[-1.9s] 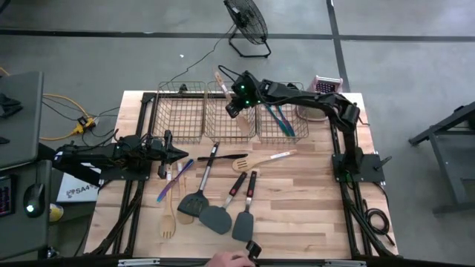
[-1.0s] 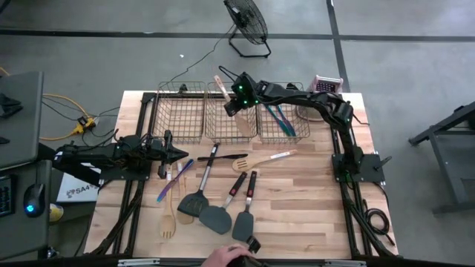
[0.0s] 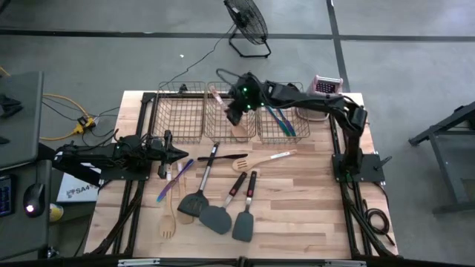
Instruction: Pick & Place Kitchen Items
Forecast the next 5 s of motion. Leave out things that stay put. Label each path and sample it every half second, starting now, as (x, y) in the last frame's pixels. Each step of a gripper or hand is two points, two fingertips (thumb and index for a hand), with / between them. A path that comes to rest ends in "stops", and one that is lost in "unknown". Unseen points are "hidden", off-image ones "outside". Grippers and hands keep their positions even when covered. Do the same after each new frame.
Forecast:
robot's right gripper: (225, 111)/(228, 107) (248, 149)/(247, 138) (263, 165)/(260, 153) (265, 163)/(262, 152) (265, 168)/(261, 157) (263, 173)/(259, 162) (262, 169)/(261, 158) (261, 169)/(261, 157) (259, 170)/(258, 159) (259, 169)/(258, 158) (261, 175)/(260, 163)

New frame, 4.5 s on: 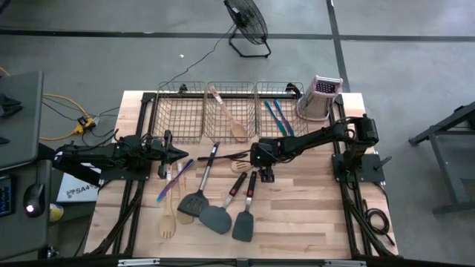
slotted wooden spoon: (260, 161) (261, 164) (261, 167) (262, 168) (263, 166) (265, 164) (258, 150) (245, 129) (231, 103) (228, 94) (228, 96)
robot's right gripper: (259, 169)/(258, 158) (261, 175)/(260, 163) (264, 173)/(265, 165) (266, 172)/(266, 169) (266, 171)/(267, 168) (265, 167)/(265, 164) (259, 161)/(260, 158) (245, 135)/(246, 132) (230, 106)/(232, 104) (225, 96)/(227, 94) (228, 100)/(230, 99)

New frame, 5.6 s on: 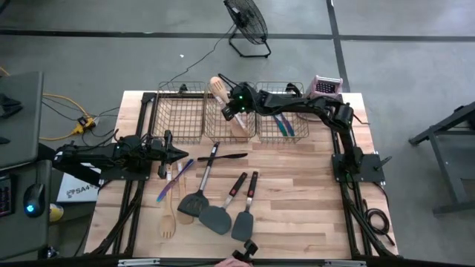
robot's right gripper: (227, 105)/(229, 103) (226, 105)/(228, 103) (226, 107)/(228, 106) (226, 109)/(228, 107) (223, 111)/(228, 108) (223, 109)/(227, 105) (228, 114)/(232, 110) (236, 129)/(239, 123) (235, 161)/(235, 153) (227, 168)/(227, 160) (220, 165)/(221, 155)

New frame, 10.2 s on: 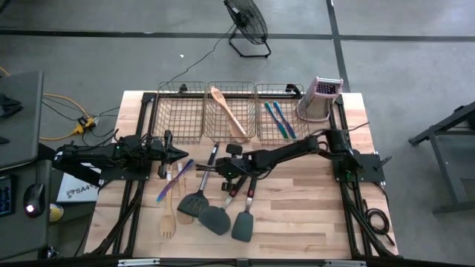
black table knife: (223, 166) (232, 162) (248, 145) (272, 125) (285, 113) (284, 112) (281, 115) (280, 118) (279, 119) (279, 122) (277, 123)
human hand: outside outside outside outside (297, 266)/(301, 263) (294, 266)/(300, 256) (291, 265)/(298, 249) (288, 266)/(297, 250) stops
robot's right gripper: (219, 169)/(219, 168) (231, 162)/(231, 161) (250, 146)/(251, 145) (275, 122)/(276, 122) (283, 111)/(284, 111) (278, 109)/(279, 109) (277, 113)/(278, 113) (277, 114)/(278, 113) (276, 116)/(277, 116) (276, 121)/(277, 121) (275, 123)/(276, 122)

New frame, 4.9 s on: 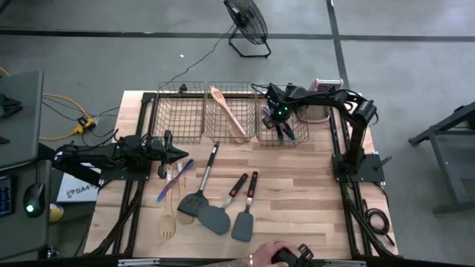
rectangular grey spatula: (246, 212) (246, 212) (246, 212) (246, 212) (246, 212) (246, 212) (246, 212) (246, 212) (245, 210) (243, 206) (244, 202)
robot's right gripper: (275, 123)/(276, 122) (274, 123)/(277, 121) (270, 118)/(274, 115) (270, 132)/(271, 127) (265, 160)/(263, 154) (255, 185)/(248, 177) (253, 189)/(246, 182) (256, 192)/(248, 186) (255, 196)/(248, 189) (256, 196)/(253, 192) (255, 200)/(254, 198)

